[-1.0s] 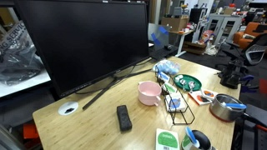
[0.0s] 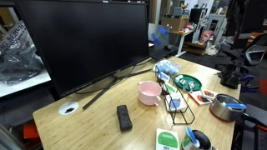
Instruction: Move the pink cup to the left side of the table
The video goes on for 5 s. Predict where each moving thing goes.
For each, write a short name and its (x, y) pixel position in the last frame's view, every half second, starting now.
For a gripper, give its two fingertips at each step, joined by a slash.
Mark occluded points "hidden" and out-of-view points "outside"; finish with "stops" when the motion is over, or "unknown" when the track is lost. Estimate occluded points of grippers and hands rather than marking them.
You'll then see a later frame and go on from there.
gripper: (229, 35)/(238, 46) (225, 34)/(233, 46) (206, 39)/(212, 53) (175, 57)/(179, 71) (170, 61)/(173, 75) (163, 68)/(165, 81) (153, 82)/(155, 94) (152, 84)/(154, 96) (152, 88)/(153, 100) (151, 91)/(151, 102) (151, 96)/(151, 101)

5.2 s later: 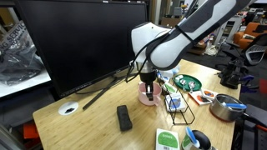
pink cup: (150, 93) (146, 91) (147, 97) (147, 103) (147, 108) (143, 121) (138, 140) (137, 141) hidden hidden hidden
gripper: (151, 97)/(151, 100) (146, 95)/(146, 96) (146, 95)/(146, 96) (150, 108)/(150, 109) (152, 110)/(152, 111) (151, 129)/(152, 130) (151, 144)/(152, 145) outside outside outside (122, 131)/outside

